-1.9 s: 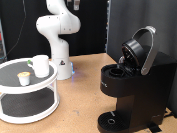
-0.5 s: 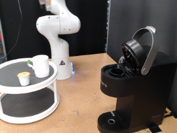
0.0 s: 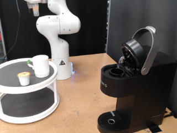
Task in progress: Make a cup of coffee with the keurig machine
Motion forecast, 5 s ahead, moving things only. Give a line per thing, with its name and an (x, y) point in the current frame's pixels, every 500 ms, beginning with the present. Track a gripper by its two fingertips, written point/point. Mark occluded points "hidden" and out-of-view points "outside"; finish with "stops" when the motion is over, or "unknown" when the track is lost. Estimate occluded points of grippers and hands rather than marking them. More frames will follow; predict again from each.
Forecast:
gripper: (42, 12)/(38, 10) (35, 16)/(31, 14) (29, 26)/(26, 22) (24, 34)/(22, 29) (26, 36)/(23, 31) (28, 50)/(24, 44) (27, 58)/(22, 52) (27, 63)/(23, 57) (28, 69)/(24, 62) (26, 74)/(22, 67) (25, 78)/(20, 72)

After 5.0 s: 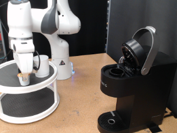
white coffee pod with orange top: (24, 79) (24, 79) (25, 76) (24, 62) (34, 57) (43, 51) (56, 50) (75, 49) (88, 48) (98, 46) (104, 46)
gripper: (25, 78)/(20, 72) (25, 80)/(21, 73) (25, 79)/(23, 75) (26, 73)/(24, 69) (24, 61)/(22, 57) (37, 56)/(35, 53) (43, 51)/(42, 48) (61, 50)/(60, 46) (78, 48)/(76, 45) (88, 48)/(85, 45) (104, 44)/(99, 41)

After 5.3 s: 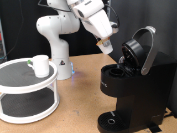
white coffee pod with orange top: (105, 47) (108, 53) (113, 59) (114, 64) (115, 68) (116, 70) (116, 72) stops
gripper: (106, 44)/(102, 41) (106, 46)/(102, 43) (111, 54)/(106, 51) (116, 60)/(110, 56) (118, 66)/(112, 62) (117, 69)/(112, 64) (119, 71)/(113, 66) (121, 74)/(111, 66) (120, 67)/(111, 60) (114, 60)/(106, 53) (112, 45)/(104, 40)

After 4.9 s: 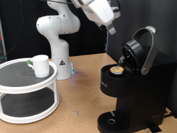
black coffee machine lid with silver handle: (140, 51) (140, 51) (140, 51) (140, 51) (140, 51) (140, 51) (140, 51) (140, 51) (138, 51) (133, 53) (128, 57)
gripper: (112, 49)/(104, 44) (112, 29)/(104, 27) (112, 26)/(104, 24) (126, 25)/(116, 22) (141, 26)/(129, 23) (149, 26)/(140, 24) (151, 22)/(149, 22) (155, 24)/(155, 24) (155, 27)/(155, 27) (149, 26)/(148, 26) (133, 28)/(133, 28)

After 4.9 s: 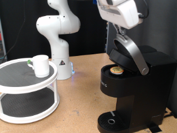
black coffee machine lid with silver handle: (128, 56) (126, 61) (124, 66) (124, 68) (125, 67) (125, 65) (124, 65) (124, 66) stops
gripper: (137, 27)/(137, 27) (119, 36)/(119, 36) (108, 47)/(108, 47) (101, 69)/(101, 69) (101, 71)/(101, 71) (104, 69)/(103, 69) (105, 58)/(105, 58) (105, 56)/(105, 56) (103, 63)/(103, 63) (103, 64)/(103, 64) (108, 60)/(108, 60)

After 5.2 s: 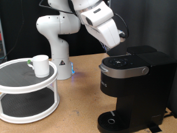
gripper: (108, 57)/(108, 57) (107, 50)/(107, 49) (97, 44)/(97, 44) (91, 38)/(91, 38) (87, 38)/(87, 38) (84, 36)/(84, 36) (76, 31)/(76, 31) (76, 31)/(76, 31) (67, 25)/(67, 25) (60, 25)/(60, 25) (55, 25)/(55, 25)

